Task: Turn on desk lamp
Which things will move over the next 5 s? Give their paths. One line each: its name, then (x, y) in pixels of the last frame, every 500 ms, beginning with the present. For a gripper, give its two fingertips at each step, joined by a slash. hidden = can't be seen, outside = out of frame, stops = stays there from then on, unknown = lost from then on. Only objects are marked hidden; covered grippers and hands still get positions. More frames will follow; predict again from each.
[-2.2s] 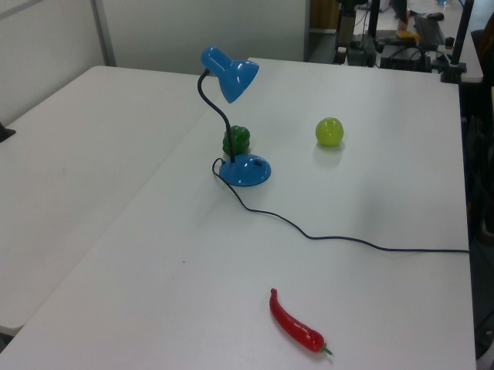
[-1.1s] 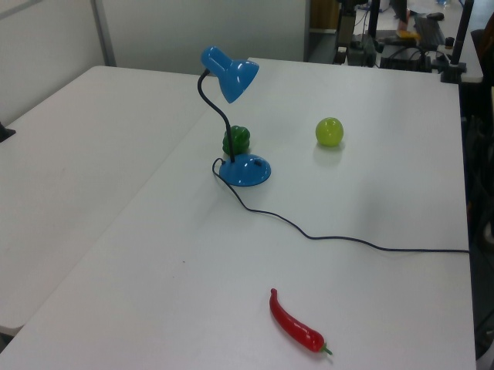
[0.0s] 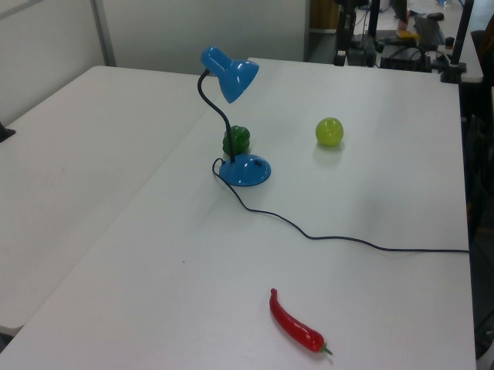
gripper: (339, 62)/(339, 66) (340, 68)/(340, 69) (342, 77)/(342, 77) (339, 95)/(339, 95) (326, 111)/(326, 111) (311, 128)/(310, 128) (296, 140)/(295, 140) (281, 147)/(281, 148) (271, 149)/(271, 149) (262, 151)/(262, 152) (260, 157)/(260, 157)

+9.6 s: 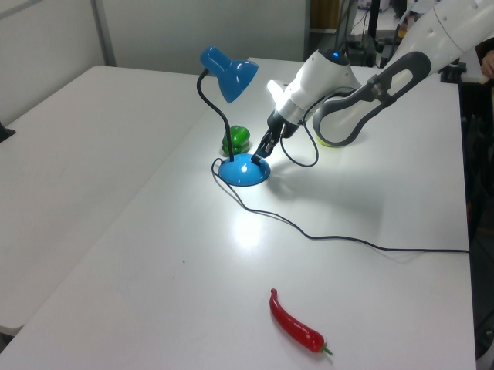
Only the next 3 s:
gripper: (255, 161)/(255, 161) (252, 161)/(252, 161) (262, 161)/(262, 161) (292, 150)/(291, 152) (337, 106)/(335, 117) (353, 65)/(346, 76) (345, 59)/(340, 71)

